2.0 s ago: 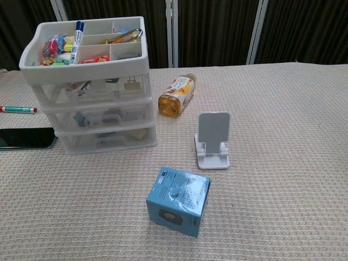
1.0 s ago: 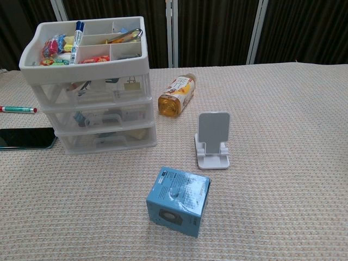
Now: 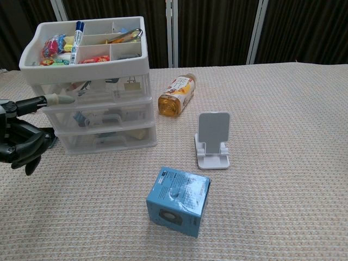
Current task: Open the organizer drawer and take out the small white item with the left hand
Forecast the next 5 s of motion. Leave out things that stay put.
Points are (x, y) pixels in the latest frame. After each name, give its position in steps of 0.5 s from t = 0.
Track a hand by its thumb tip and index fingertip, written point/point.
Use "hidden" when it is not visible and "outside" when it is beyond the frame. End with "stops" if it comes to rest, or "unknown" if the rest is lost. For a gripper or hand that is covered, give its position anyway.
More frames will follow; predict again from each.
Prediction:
white ping-pong ball: (64, 83) (64, 83) (64, 83) (65, 83) (66, 82) (65, 83) (63, 86) (61, 88) stops
left robot hand: (28, 173)/(73, 100) (58, 166)/(88, 99) (74, 164)/(100, 100) (84, 162)/(109, 100) (91, 161)/(115, 100) (92, 163)/(117, 102) (89, 168)/(116, 106) (80, 169)/(110, 106) (53, 171)/(89, 104) (13, 160)/(66, 95) (2, 132)/(43, 76)

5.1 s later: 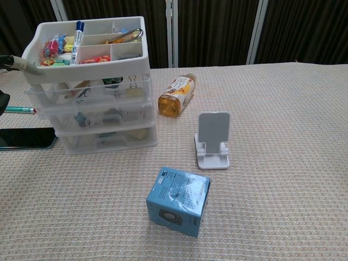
clear plastic drawer: (93, 92) (93, 93) (92, 98) (91, 106) (90, 113) (90, 115) stops
small white drawstring pouch: (96, 89) (97, 90) (96, 95) (95, 103) (95, 109) (96, 112) stops
white ping-pong ball: (61, 89) (62, 89) (59, 95) (56, 103) (50, 120) (48, 137) (52, 137) (49, 138) (44, 139) stops
green snack packet: (112, 80) (113, 80) (111, 84) (110, 91) (109, 96) stops
yellow binder clip: (134, 88) (135, 89) (135, 93) (136, 101) (138, 107) stops
wooden stick with red band: (78, 89) (78, 89) (78, 93) (76, 101) (78, 110) (81, 115) stops
left robot hand: (0, 128)/(40, 73) (0, 135)/(63, 90) (0, 141)/(59, 102) (0, 152)/(56, 115) (0, 151)/(51, 115) (0, 126)/(40, 84) (12, 94)/(44, 41) (44, 101)/(76, 59) (62, 108)/(86, 81) (76, 117)/(94, 98) (87, 116)/(97, 104)

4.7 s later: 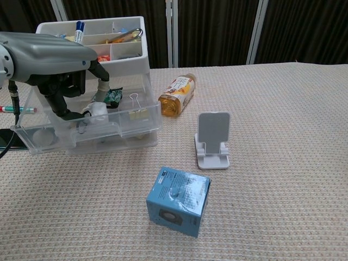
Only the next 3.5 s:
small white drawstring pouch: (96, 114) (96, 115) (98, 111) (84, 83) (31, 66) (7, 106) (53, 167) (72, 198)
left robot hand: (84, 117)/(98, 103) (90, 115)/(96, 105) (91, 107)/(97, 101) (74, 78)/(82, 71) (16, 62)/(26, 54) (1, 103)/(3, 95) (0, 125)/(13, 104) outside

